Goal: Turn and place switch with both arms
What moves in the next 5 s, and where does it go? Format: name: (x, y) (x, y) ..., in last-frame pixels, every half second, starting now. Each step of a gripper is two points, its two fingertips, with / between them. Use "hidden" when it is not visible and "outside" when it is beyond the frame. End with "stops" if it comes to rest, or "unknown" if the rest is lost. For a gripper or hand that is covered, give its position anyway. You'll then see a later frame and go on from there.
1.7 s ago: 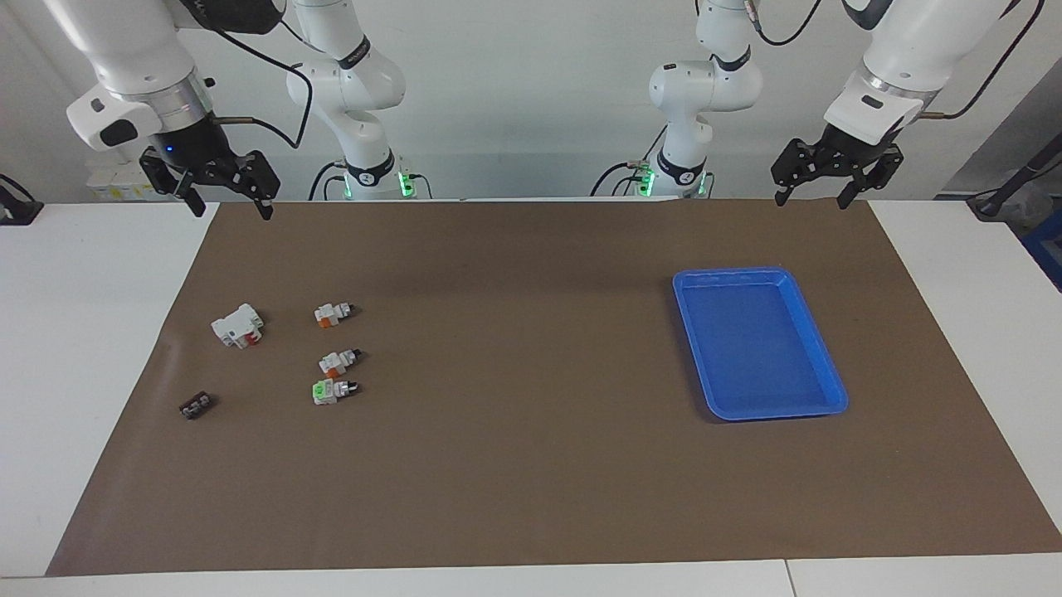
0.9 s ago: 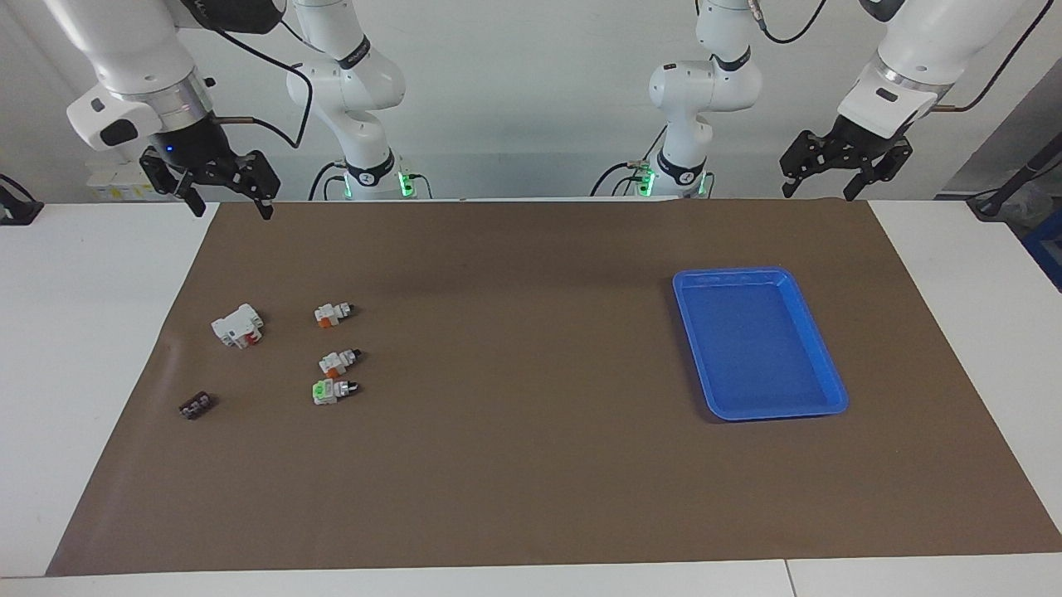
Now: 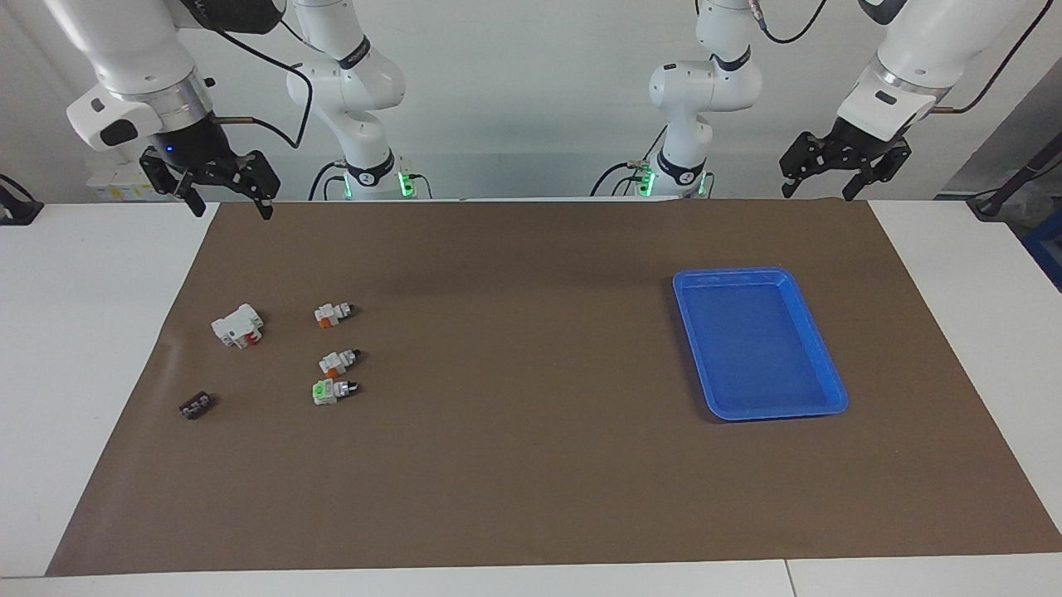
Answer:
small white and orange switch with black knob: (334, 313) (334, 313) (334, 313) (334, 313) (334, 313) (334, 313) (334, 313) (335, 313) (336, 309) (346, 296) (373, 275)
robot's right gripper: (204, 212)/(267, 215) (206, 213)/(268, 216) (209, 223)/(272, 222) (277, 277)/(330, 254) (314, 322)/(334, 282) (325, 330)/(331, 292) (324, 325)/(326, 289) (328, 323)/(330, 295) (330, 322)/(331, 303) (340, 310)/(339, 298) (369, 291)/(367, 278)

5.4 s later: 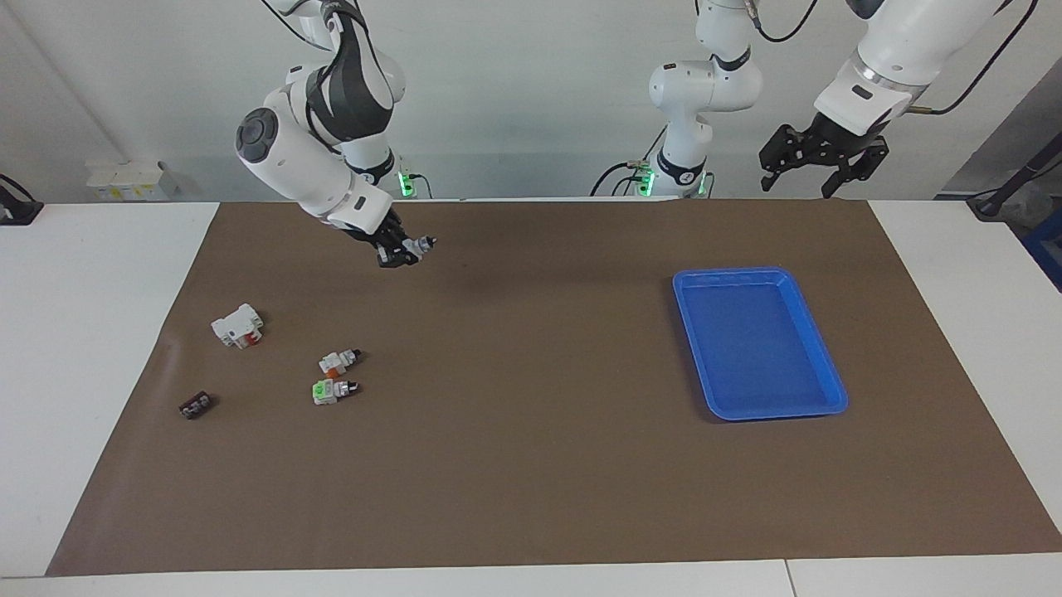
small white and orange switch with black knob: (417, 247) (522, 186) (545, 182) (570, 179) stops
robot's left gripper: (752, 183)/(806, 192) (695, 178)/(724, 195) (625, 169)/(645, 192) (598, 155)/(612, 175) (592, 160)/(601, 173) (586, 160)/(596, 174) (586, 164)/(595, 178) stops
robot's right gripper: (433, 253)/(431, 239) (517, 207)/(515, 192) (553, 200)/(552, 186) (565, 198)/(565, 184) stops

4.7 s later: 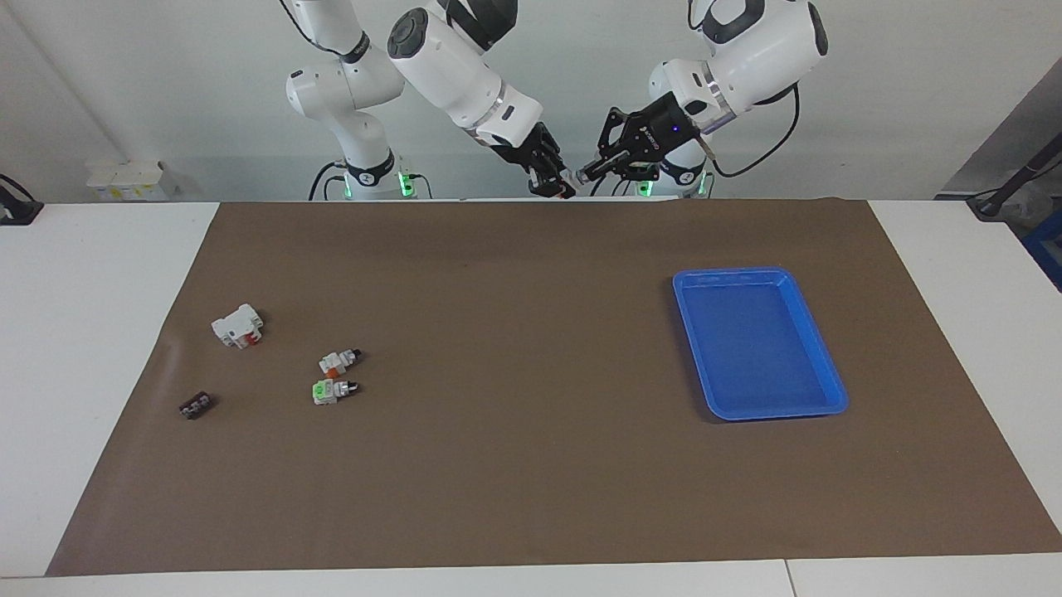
small white and orange switch with black knob: (574, 177) (574, 175) (574, 173) (573, 171) (572, 170) (569, 167) (567, 165) (565, 165) (589, 191) (634, 237) (690, 284)
robot's left gripper: (588, 172)/(592, 176) (590, 170)/(594, 173) (592, 169)/(596, 170) (591, 169)/(593, 168) (589, 166)/(590, 164) (590, 166)/(591, 163) (590, 165)/(591, 162) (586, 158)/(587, 155) (609, 180)/(610, 176) (655, 230)/(656, 227) (713, 272)/(715, 270)
robot's right gripper: (572, 195)/(571, 181) (572, 192)/(571, 178) (573, 189)/(572, 175) (571, 188)/(569, 174) (567, 185)/(566, 171) (568, 185)/(567, 171) (569, 186)/(569, 171) (566, 201)/(566, 161) (539, 213)/(544, 171) (465, 256)/(484, 214) (367, 299)/(409, 269)

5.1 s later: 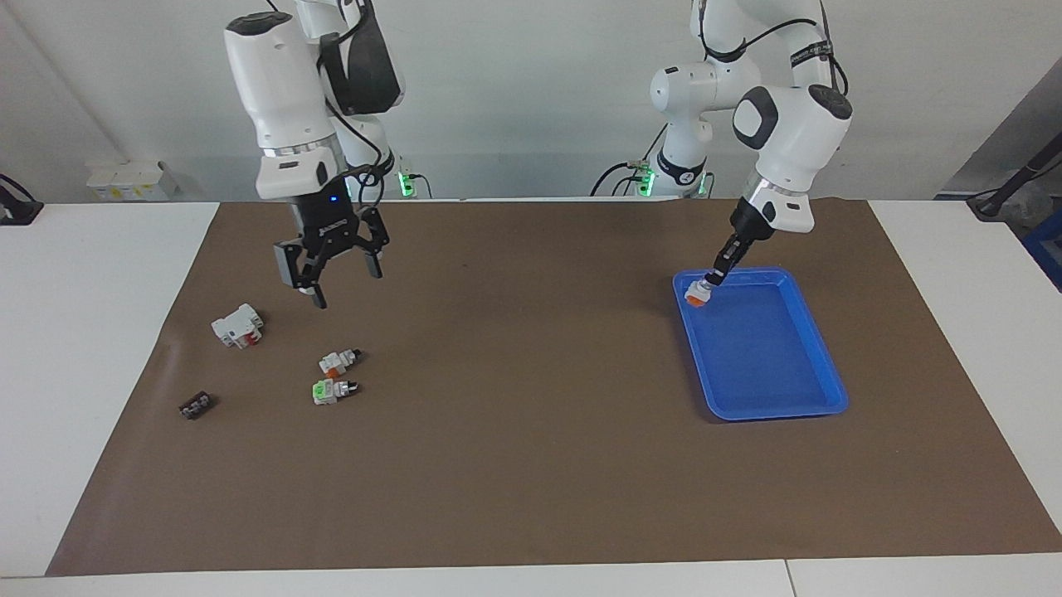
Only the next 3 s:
small white and orange switch with black knob: (700, 292) (718, 305) (730, 310) stops
robot's left gripper: (717, 278)/(718, 276) (738, 296)/(741, 294) (752, 300)/(771, 290) (738, 290)/(779, 284) (775, 256)/(830, 260) (787, 215)/(848, 222) (779, 199)/(838, 205)
robot's right gripper: (341, 304)/(389, 275) (226, 281)/(294, 264) (205, 245)/(268, 243) (215, 235)/(275, 236) (235, 226)/(295, 229) stops

